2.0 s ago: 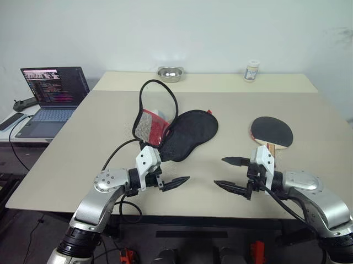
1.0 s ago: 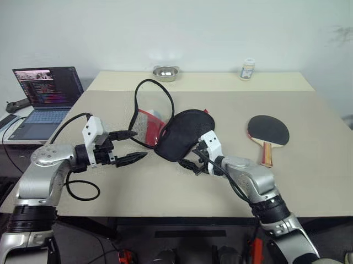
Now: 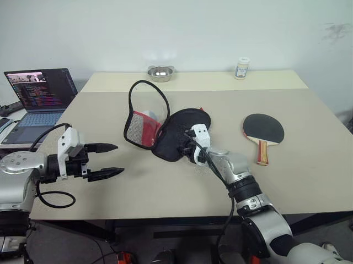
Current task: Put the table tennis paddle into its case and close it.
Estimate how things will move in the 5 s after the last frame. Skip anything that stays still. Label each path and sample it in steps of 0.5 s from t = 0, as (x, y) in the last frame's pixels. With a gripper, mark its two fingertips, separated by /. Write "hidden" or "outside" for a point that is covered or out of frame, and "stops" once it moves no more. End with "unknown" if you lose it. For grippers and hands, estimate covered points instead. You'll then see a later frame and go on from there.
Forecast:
black table tennis paddle: (263, 134) (263, 134) (263, 134) (263, 134) (263, 134) (265, 134) (263, 134) (259, 132) (264, 130) (245, 121) (216, 113)
black and red paddle case: (167, 126) (174, 128) (187, 133) (191, 133) (195, 133) (199, 133) (197, 133) (194, 133) stops
blue and white plush zipper charm: (148, 119) (149, 121) (157, 122) (162, 121) (166, 120) (171, 119) (168, 119) stops
left gripper: (119, 147)/(125, 169) (134, 145)/(140, 167) (142, 146)/(147, 169) (147, 143)/(152, 167) (152, 141)/(157, 164) (166, 136)/(170, 160) (181, 129)/(184, 156) (180, 130)/(184, 156) (179, 130)/(183, 156) (170, 129)/(175, 153) (159, 127)/(165, 150)
right gripper: (179, 146)/(177, 149) (199, 144)/(197, 145) (222, 142)/(221, 144) (230, 135)/(229, 138) (239, 128)/(236, 133) (263, 128)/(260, 132) (262, 136)/(256, 145) (259, 137)/(249, 143) (268, 137)/(260, 141) (251, 131)/(243, 135) (225, 126)/(217, 130)

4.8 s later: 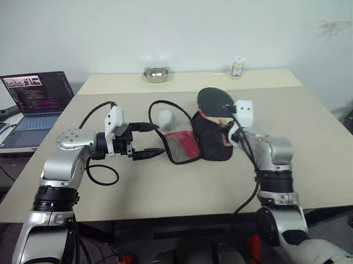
black table tennis paddle: (217, 109) (215, 119) (213, 125) (214, 126) (216, 127) (221, 127) (222, 127) (220, 127) (220, 127) (216, 126) (211, 127)
black and red paddle case: (194, 133) (194, 133) (194, 133) (194, 133) (196, 133) (202, 132) (212, 130) (220, 131) (219, 131) (216, 131) (211, 131)
blue and white plush zipper charm: (166, 120) (166, 120) (166, 120) (166, 120) (168, 120) (172, 119) (174, 118) hidden (171, 118) (168, 118) (164, 119)
left gripper: (159, 127)/(166, 150) (158, 127)/(165, 150) (157, 125)/(164, 148) (154, 126)/(162, 148) (148, 130)/(155, 145) (159, 130)/(162, 135) (194, 119)/(195, 121) (208, 115)/(209, 116) (184, 116)/(185, 117) (175, 118)/(175, 119) (166, 130)/(167, 132)
right gripper: (227, 122)/(219, 127) (223, 132)/(215, 135) (220, 137)/(212, 140) (219, 122)/(207, 131) (223, 120)/(210, 136) (243, 132)/(232, 152) (270, 130)/(255, 145) (274, 126)/(257, 137) (248, 129)/(237, 136) (230, 132)/(224, 137) (220, 136)/(217, 139)

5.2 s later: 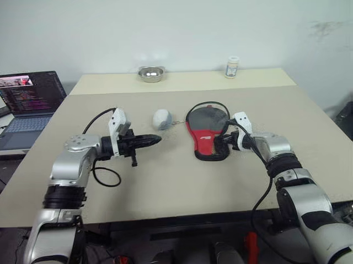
black table tennis paddle: (209, 127) (189, 143) (190, 154) (194, 161) stops
black and red paddle case: (209, 131) (189, 149) (189, 163) (194, 170) stops
blue and white plush zipper charm: (162, 119) (155, 120) (160, 124) (168, 128) (168, 128) (168, 128) (171, 128) (169, 128) (170, 128) (186, 127) (213, 125)
left gripper: (161, 137)/(162, 139) (165, 159)/(165, 161) (168, 169)/(168, 171) (169, 172)/(169, 174) (167, 174)/(167, 176) (156, 153)/(156, 155) (139, 114)/(154, 129) (158, 118)/(171, 131) (167, 125)/(172, 131) (184, 126)/(187, 131) (212, 124)/(213, 131)
right gripper: (216, 137)/(215, 140) (198, 155)/(196, 157) (199, 167)/(197, 169) (202, 175)/(201, 178) (220, 178)/(208, 184) (204, 139)/(191, 153) (194, 154)/(184, 167) (190, 154)/(179, 167) (189, 147)/(178, 159) (188, 150)/(179, 163) (188, 154)/(179, 167)

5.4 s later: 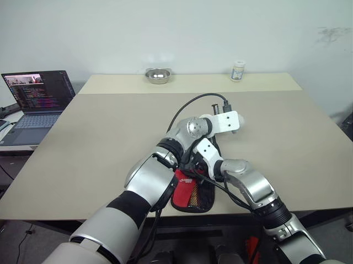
black table tennis paddle: (195, 162) (194, 162) (193, 162) (194, 161) (194, 161) (194, 161) (195, 162) (199, 164) (203, 166) (205, 167) (206, 167)
black and red paddle case: (194, 171) (193, 171) (193, 172) (193, 171) (194, 171) (194, 171) (194, 171) (198, 173) (203, 175) (204, 176) (206, 177)
blue and white plush zipper charm: (234, 123) (233, 128) (230, 132) (230, 132) (231, 131) (231, 131) (234, 138) (243, 168) (247, 200) (238, 221) (225, 244)
left gripper: (234, 122)/(235, 131) (221, 116)/(225, 129) (205, 106)/(214, 123) (194, 121)/(200, 140) (196, 144)/(200, 163) (198, 149)/(202, 168) (199, 150)/(203, 169) (203, 152)/(207, 171) (207, 154)/(212, 173) stops
right gripper: (187, 157)/(178, 170) (185, 157)/(177, 170) (183, 156)/(175, 169) (210, 139)/(198, 157) (237, 119)/(223, 132) (237, 121)/(228, 128) (236, 132)/(231, 136) (246, 162)/(241, 168) (249, 193)/(243, 201) (239, 209)/(237, 225) (233, 215)/(228, 245)

